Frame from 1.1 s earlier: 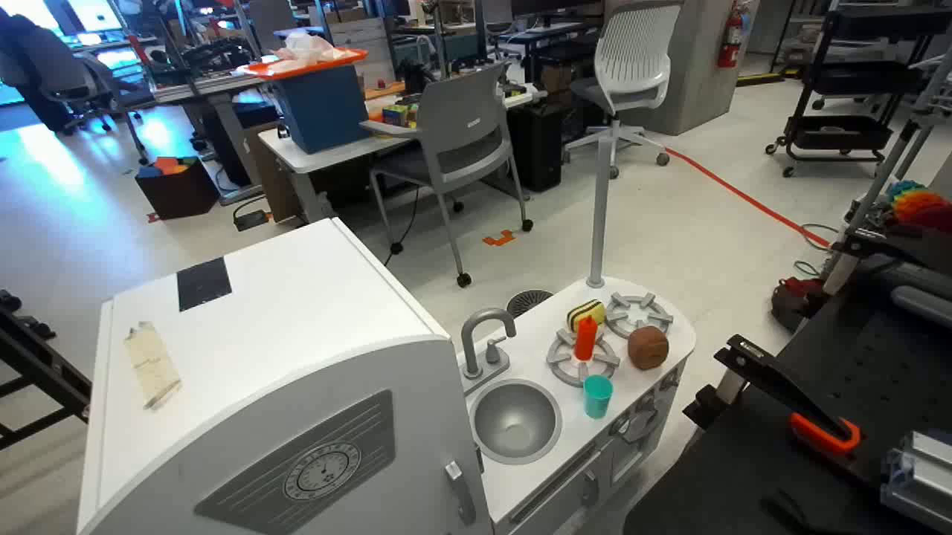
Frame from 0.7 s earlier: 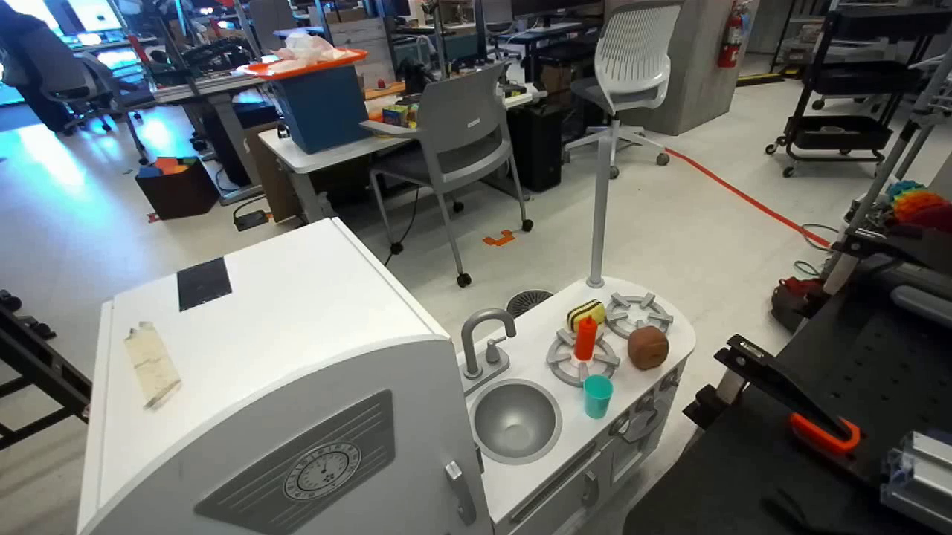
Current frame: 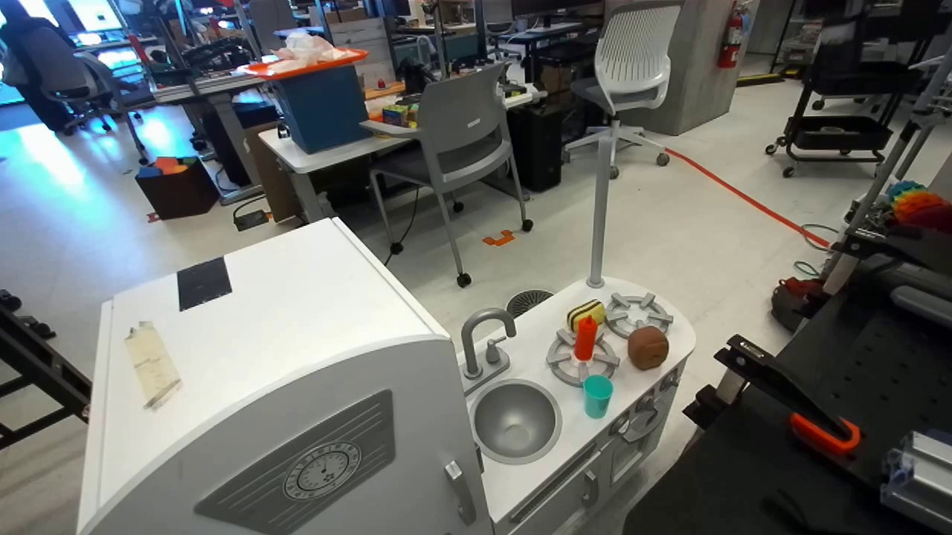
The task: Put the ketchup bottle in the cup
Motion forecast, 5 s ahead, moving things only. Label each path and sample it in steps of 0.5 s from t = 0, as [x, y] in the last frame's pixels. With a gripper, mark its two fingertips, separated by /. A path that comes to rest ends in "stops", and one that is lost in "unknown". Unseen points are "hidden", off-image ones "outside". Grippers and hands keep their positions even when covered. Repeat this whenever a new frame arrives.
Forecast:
red ketchup bottle: [586, 339] [586, 339] [586, 339] [586, 339] [586, 339] [586, 339] [585, 338] [590, 343] [601, 355] stops
gripper: [909, 42]/[842, 76] [744, 161]/[683, 187] [629, 240]/[579, 259] [617, 280]/[574, 300] [618, 302]/[578, 323] [609, 322]/[572, 345] [598, 335]/[581, 347] [595, 331]/[581, 341] [610, 338]/[596, 349] [614, 374]/[600, 388] [607, 367]/[594, 380]

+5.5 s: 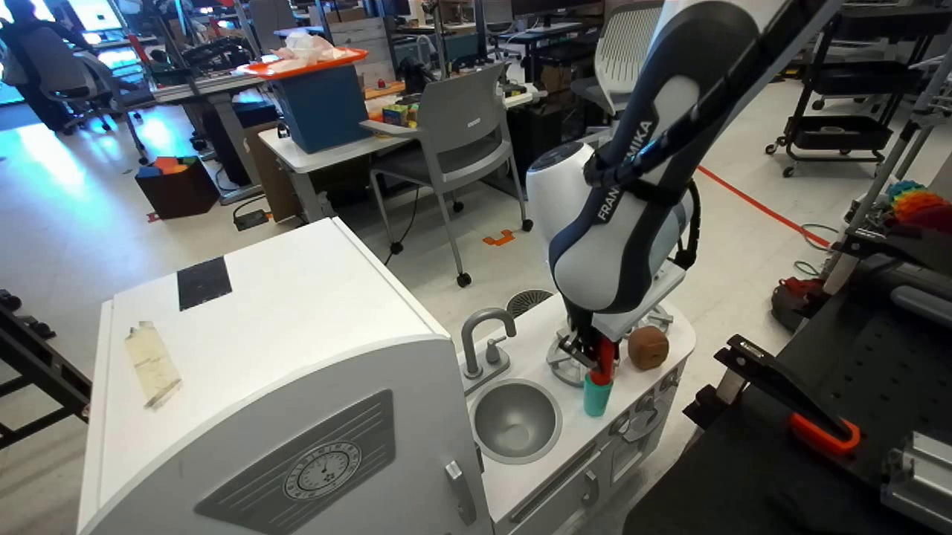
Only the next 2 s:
red ketchup bottle: [604, 360] [606, 377] [605, 386] stops
gripper: [613, 357]/[600, 370] [617, 369]/[603, 382] [625, 356]/[594, 386] [677, 329]/[640, 365] [682, 330]/[645, 367]

